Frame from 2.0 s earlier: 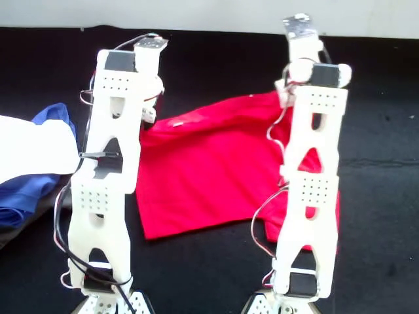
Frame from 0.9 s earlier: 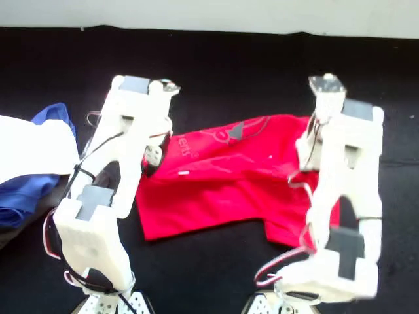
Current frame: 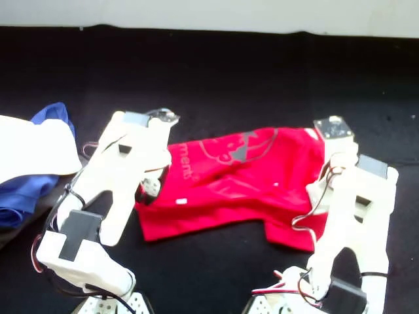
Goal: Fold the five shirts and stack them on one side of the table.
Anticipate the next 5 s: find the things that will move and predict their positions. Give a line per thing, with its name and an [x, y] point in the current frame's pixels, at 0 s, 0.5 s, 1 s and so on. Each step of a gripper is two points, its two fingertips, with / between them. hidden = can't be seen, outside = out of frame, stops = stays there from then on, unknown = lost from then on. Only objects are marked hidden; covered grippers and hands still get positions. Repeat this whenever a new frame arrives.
red printed shirt: [241, 184] [241, 184] [241, 185] [241, 185] [241, 183] [239, 173] [238, 162] stops
left gripper: [144, 206]/[141, 205] [153, 211]/[148, 208] [154, 199]/[143, 194] [155, 186]/[138, 180] [151, 171]/[136, 167] [144, 152]/[132, 150] [136, 133]/[129, 133] [141, 162]/[133, 160] [145, 190]/[137, 186] [145, 186]/[141, 185] [136, 198]/[132, 196]
right gripper: [316, 206]/[319, 206] [325, 207]/[330, 207] [330, 199]/[338, 199] [334, 192]/[345, 192] [327, 172]/[340, 171] [311, 156]/[320, 155] [295, 141]/[300, 140] [294, 144]/[300, 143] [294, 148]/[299, 147] [293, 165]/[298, 164] [298, 194]/[306, 193]

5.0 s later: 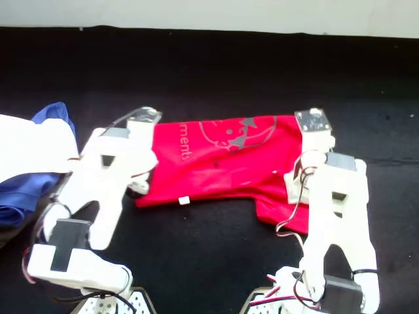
left gripper: [136, 198]/[132, 196] [138, 186]/[134, 184] [141, 176]/[136, 174] stops
right gripper: [298, 194]/[306, 193] [295, 198]/[304, 197] [295, 199]/[306, 198] [301, 191]/[318, 189] [298, 194]/[318, 190] [300, 200]/[318, 197] [301, 204]/[319, 201] [302, 213]/[313, 211] [317, 199]/[329, 198] [324, 207]/[335, 206] [331, 215]/[340, 215]

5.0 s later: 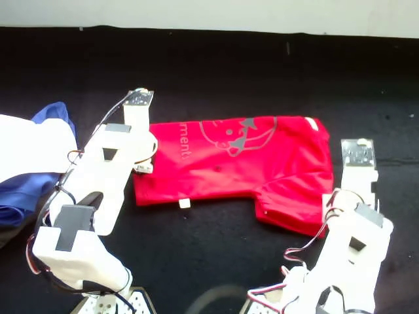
right gripper: [331, 215]/[340, 215] [314, 221]/[321, 220] [323, 226]/[329, 224] [324, 165]/[337, 165] [319, 139]/[329, 140] [326, 120]/[336, 122] [328, 126]/[341, 128] [303, 178]/[314, 175] [272, 218]/[282, 209] [269, 221]/[276, 215] [282, 205]/[285, 202]

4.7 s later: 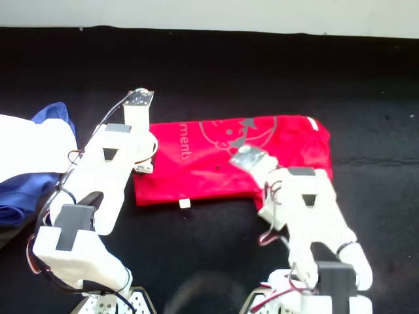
red printed shirt: [240, 164] [236, 159] [234, 155] [231, 151] [230, 150] [229, 151] [228, 153] [227, 155] stops
left gripper: [141, 175]/[136, 173] [141, 175]/[136, 173] [141, 175]/[136, 173] [141, 175]/[136, 173] [141, 175]/[136, 173] [141, 175]/[136, 173] [133, 171]/[129, 170] [121, 164]/[116, 164] [109, 158]/[103, 158] [130, 161]/[114, 161] [151, 164]/[124, 164]
right gripper: [272, 220]/[276, 217] [288, 195]/[292, 192] [289, 164]/[293, 162] [287, 132]/[291, 130] [289, 114]/[302, 110] [241, 148]/[249, 144] [218, 167]/[224, 164] [213, 177]/[219, 174] [208, 187]/[213, 184] [264, 178]/[270, 175] [321, 168]/[328, 167]

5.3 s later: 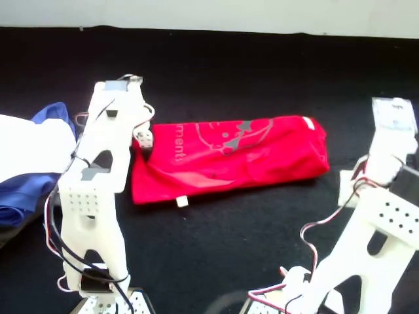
red printed shirt: [225, 156] [204, 151] [230, 152] [248, 148] [254, 149] [255, 150] [255, 151] [255, 152] [255, 153] [255, 155] [256, 157]
left gripper: [147, 162]/[136, 162] [122, 143]/[118, 143] [195, 142]/[192, 140] [251, 145]/[248, 144] [277, 145]/[274, 143] [283, 139]/[271, 132] [263, 138]/[248, 131] [244, 156]/[237, 153] [271, 169]/[267, 166] [259, 168]/[255, 164] [271, 182]/[267, 179]
right gripper: [340, 200]/[346, 200] [330, 245]/[336, 247] [329, 251]/[335, 253] stops

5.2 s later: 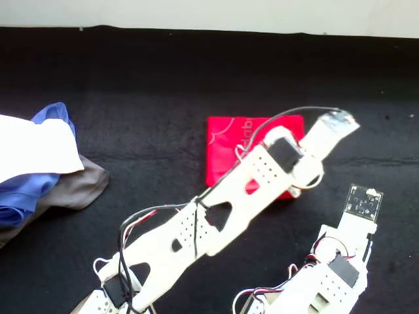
left gripper: [286, 190]/[283, 186] [274, 188]/[271, 184] [284, 185]/[281, 181] [287, 133]/[283, 131] [287, 137]/[283, 134] [285, 129]/[281, 127] [254, 135]/[249, 132] [193, 142]/[187, 140] [159, 160]/[152, 158] [137, 184]/[131, 183] [120, 203]/[115, 203]

